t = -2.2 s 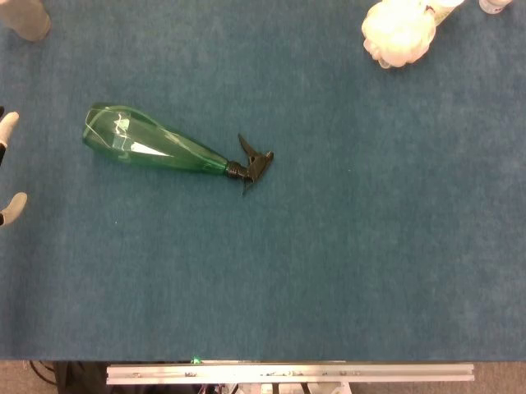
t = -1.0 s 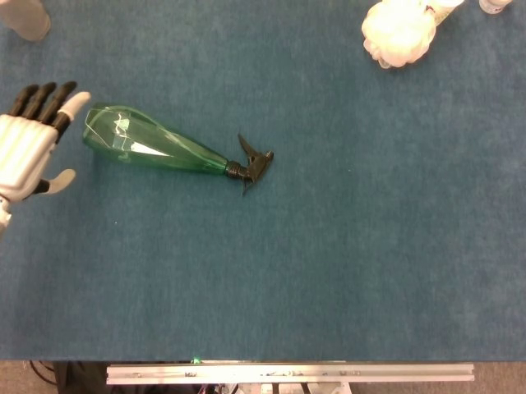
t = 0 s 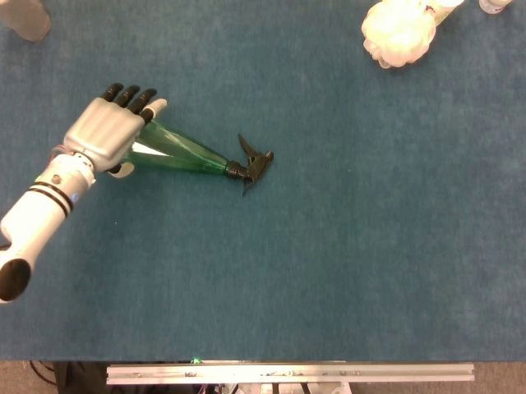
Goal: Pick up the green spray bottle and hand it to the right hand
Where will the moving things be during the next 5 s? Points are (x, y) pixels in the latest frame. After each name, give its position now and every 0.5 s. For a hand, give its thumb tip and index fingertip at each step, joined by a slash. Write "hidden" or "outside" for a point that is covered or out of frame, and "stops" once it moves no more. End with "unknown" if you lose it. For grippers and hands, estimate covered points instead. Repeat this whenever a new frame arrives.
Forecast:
green spray bottle: (167, 148) (167, 149) (169, 153) (177, 149) (181, 139) (194, 132) (211, 126) (213, 121) (213, 124) (225, 129) (237, 126)
left robot hand: (131, 166)/(164, 102) (138, 164)/(171, 103) (138, 167)/(166, 115) (144, 170)/(165, 117) (151, 171)/(165, 114) (170, 170)/(181, 109) (191, 169)/(200, 105) (197, 166)/(202, 100) (200, 170)/(204, 103) (212, 174)/(217, 108) (224, 172)/(229, 106)
right robot hand: outside outside outside outside (473, 178)/(461, 90) (442, 179)/(434, 85) (399, 181)/(395, 79) (355, 188)/(357, 77) (348, 180)/(356, 69) (342, 168)/(357, 54) (314, 158)/(335, 41)

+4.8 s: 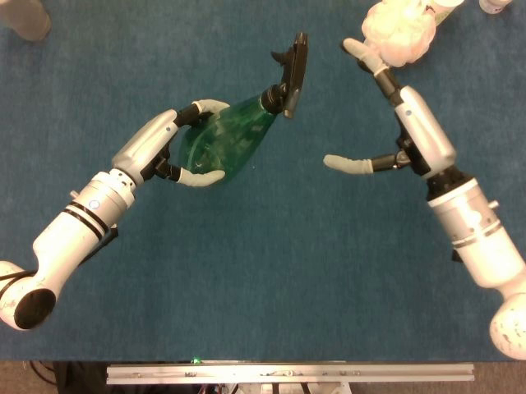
green spray bottle: (236, 126) (240, 126) (240, 129) (242, 130) (240, 130) (240, 130) (241, 130) (241, 130) (241, 130) (249, 131) (269, 133)
left robot hand: (223, 173)/(228, 107) (225, 171)/(231, 104) (224, 173)/(230, 107) (228, 175)/(234, 109) (228, 176)/(234, 109) (228, 175)/(234, 109) (228, 175)/(234, 109) (228, 175)/(234, 109) (228, 176)/(233, 109) (229, 174)/(233, 106) (229, 164)/(229, 97)
right robot hand: (326, 160)/(346, 43) (290, 154)/(312, 38) (268, 147)/(292, 31) (254, 142)/(277, 29) (257, 119)/(263, 38) (258, 113)/(257, 46) (258, 111)/(258, 45) (258, 110)/(257, 44) (257, 109)/(256, 44) (258, 107)/(257, 44) (264, 103)/(261, 39)

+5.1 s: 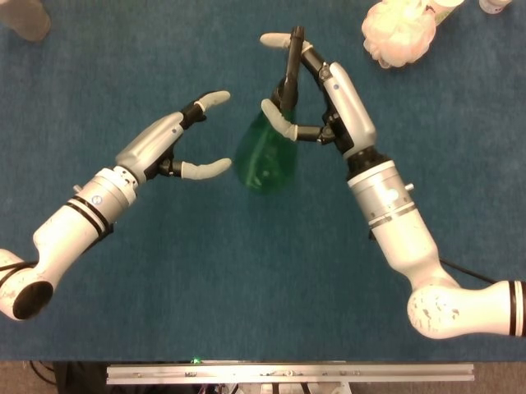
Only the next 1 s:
green spray bottle: (273, 134) (279, 130) (313, 139)
left robot hand: (229, 162)/(228, 95) (213, 169)/(215, 89) (184, 168)/(196, 85)
right robot hand: (265, 103)/(262, 39) (279, 102)/(275, 36) (315, 117)/(311, 48)

